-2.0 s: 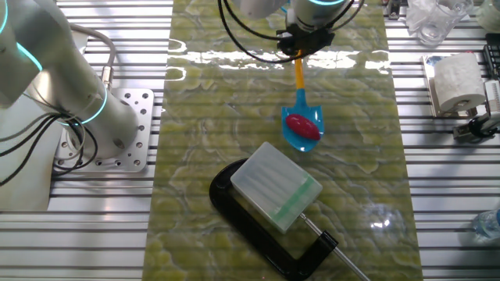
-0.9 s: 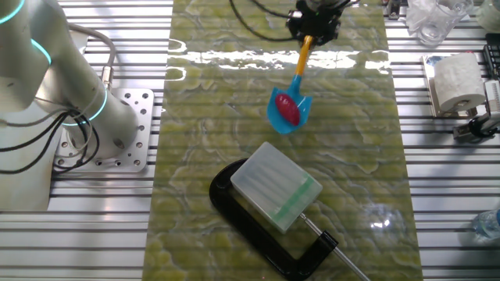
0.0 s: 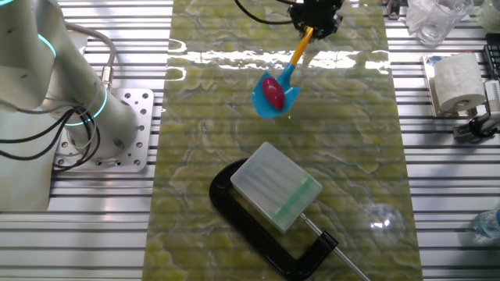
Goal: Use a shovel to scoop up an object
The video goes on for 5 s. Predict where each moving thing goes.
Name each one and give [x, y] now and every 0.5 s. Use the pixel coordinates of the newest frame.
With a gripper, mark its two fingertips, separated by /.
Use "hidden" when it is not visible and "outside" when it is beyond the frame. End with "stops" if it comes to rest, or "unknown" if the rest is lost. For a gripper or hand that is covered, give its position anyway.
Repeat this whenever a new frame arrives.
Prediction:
blue toy shovel with yellow shaft: [293, 63] [288, 55] [285, 50] [283, 47] [283, 43] [286, 31] [287, 15] [286, 2] hidden [281, 0] [284, 2]
red toy sweet potato: [273, 93] [259, 82] [247, 73] [237, 65] [234, 57] [239, 41] [239, 23] [238, 6] [241, 7] [248, 14] [254, 21]
gripper: [304, 39]/[309, 41] [305, 37]/[309, 40] [304, 37]/[308, 41] [302, 38]/[305, 42] [304, 37]/[306, 41] [308, 27]/[310, 32] [308, 11]/[310, 15] outside/[308, 0] outside stops

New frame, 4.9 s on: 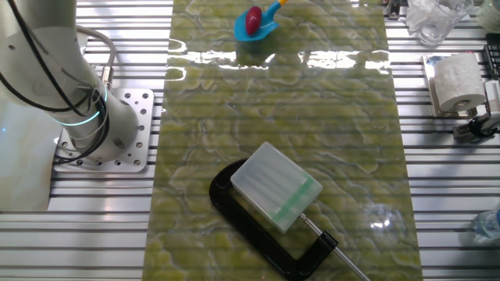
blue toy shovel with yellow shaft: [284, 1] [288, 5] [289, 9] stops
red toy sweet potato: [253, 20] [257, 26] stops
gripper: outside outside outside outside outside/[311, 2] [311, 8]/[311, 8] [301, 21]/[301, 21] [290, 28]/[290, 28] [282, 33]/[282, 33] stops

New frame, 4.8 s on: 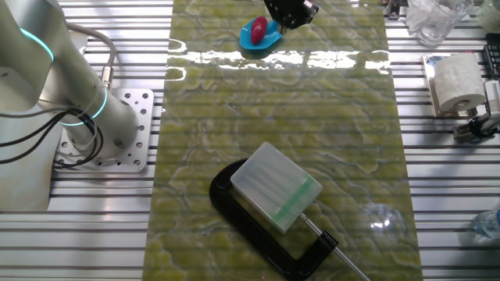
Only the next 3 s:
gripper: [283, 33]/[283, 33] [282, 34]/[282, 34] [279, 57]/[279, 57] [283, 75]/[283, 75] [276, 94]/[276, 94] [272, 96]/[272, 96] [268, 94]/[268, 94]

